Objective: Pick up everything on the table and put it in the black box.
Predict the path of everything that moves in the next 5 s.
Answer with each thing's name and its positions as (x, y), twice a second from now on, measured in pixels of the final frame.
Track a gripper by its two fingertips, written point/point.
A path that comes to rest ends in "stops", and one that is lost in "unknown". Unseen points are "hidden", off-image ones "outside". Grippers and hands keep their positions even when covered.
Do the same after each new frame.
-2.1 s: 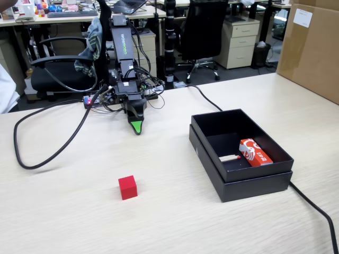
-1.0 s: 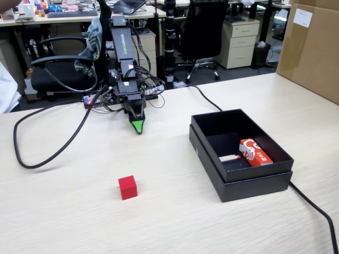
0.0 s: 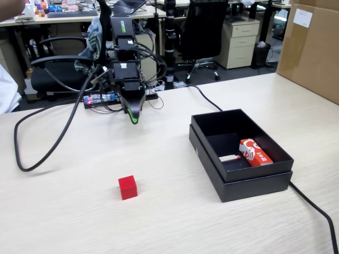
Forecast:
red cube: (128, 188) (128, 188) (128, 188) (128, 188) (128, 188) (127, 186) (127, 180) (132, 159) (161, 113) (210, 96) (220, 133)
robot gripper: (135, 123)/(136, 117) (130, 141)/(131, 141) (126, 158)/(126, 165) (123, 174)/(122, 186) (124, 180)/(125, 193) (126, 180)/(128, 194) (126, 178)/(127, 190) (131, 158)/(133, 168) (157, 114)/(165, 119) (205, 98)/(218, 99) (216, 132)/(227, 137)

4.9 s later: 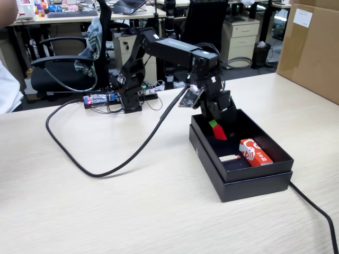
red cube: (221, 131) (215, 141) (218, 144) stops
robot gripper: (217, 130)/(229, 135) (211, 140)/(222, 145) (214, 132)/(235, 132) (205, 108)/(224, 100) (170, 92)/(180, 80) (150, 107)/(153, 94) (139, 123)/(138, 113) (140, 130)/(140, 131) stops

